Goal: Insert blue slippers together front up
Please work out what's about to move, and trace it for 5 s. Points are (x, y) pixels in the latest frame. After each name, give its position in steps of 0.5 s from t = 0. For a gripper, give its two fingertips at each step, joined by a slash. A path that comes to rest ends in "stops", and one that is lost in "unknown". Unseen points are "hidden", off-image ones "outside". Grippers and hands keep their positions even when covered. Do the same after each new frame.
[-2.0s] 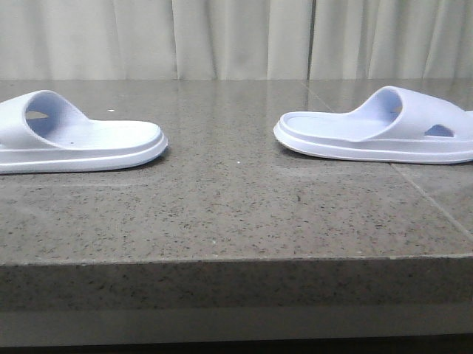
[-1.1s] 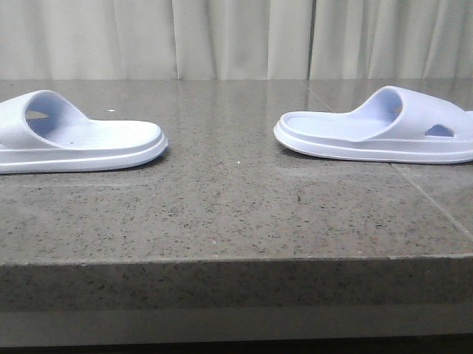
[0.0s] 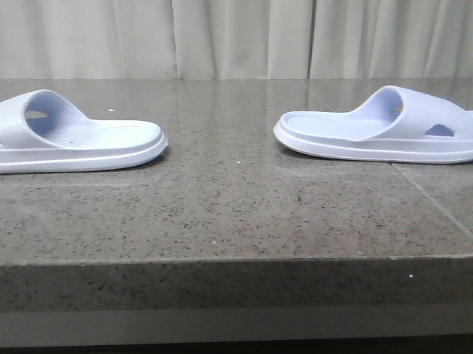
pale blue slipper: (58, 136) (58, 136) (58, 136) (58, 136) (58, 136) (58, 136) (65, 136) (78, 131) (92, 123) (105, 119) (108, 116)

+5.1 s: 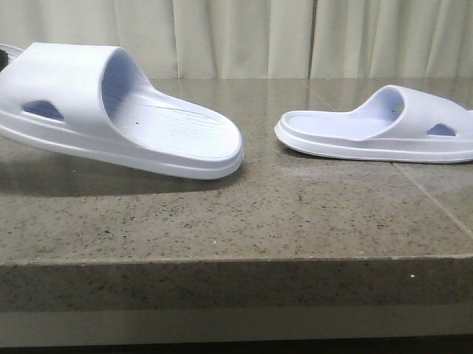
pale blue slipper: (108, 116) (106, 121) (106, 122) (152, 121) (156, 120) (171, 142) (179, 148) (197, 149) (199, 150) (211, 151) (224, 153)
pale blue slipper: (388, 130) (388, 130) (384, 128) (421, 38) (369, 60) (351, 89) (330, 98) (272, 111) (267, 118) (282, 120) (300, 121)
left gripper: (7, 58)/(0, 74) (7, 62)/(0, 77) (7, 63)/(0, 78) (67, 72)/(52, 86) (71, 78)/(58, 91) (83, 123)/(71, 134) (91, 133)/(78, 145) (108, 136)/(95, 149) (112, 138)/(98, 151) (121, 138)/(108, 150) (133, 136)/(119, 149)
right gripper: outside (471, 110)/(472, 136) (466, 108)/(472, 122) outside outside (439, 49)/(455, 62) (416, 62)/(433, 75) (347, 81)/(364, 92) (346, 96)/(362, 108) (369, 88)/(397, 109) (397, 74)/(439, 106)

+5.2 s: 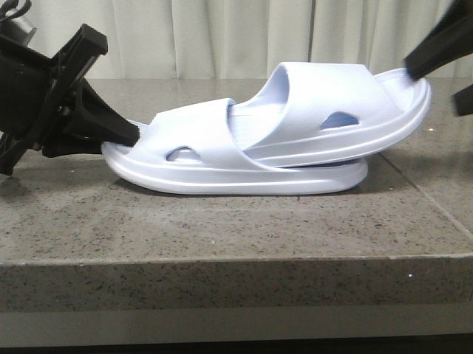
pale blue slipper: (229, 154) (231, 151) (202, 142) (193, 143) stops
pale blue slipper: (307, 122) (309, 119) (272, 110) (262, 108) stops
left gripper: (137, 136)/(123, 148) (140, 133)/(127, 145) (115, 130)/(103, 142) (114, 121)/(94, 144) outside outside outside outside outside outside outside
right gripper: (408, 69)/(455, 105) (455, 31)/(472, 72) (466, 9)/(472, 50) (466, 9)/(472, 50) outside outside outside outside outside outside outside

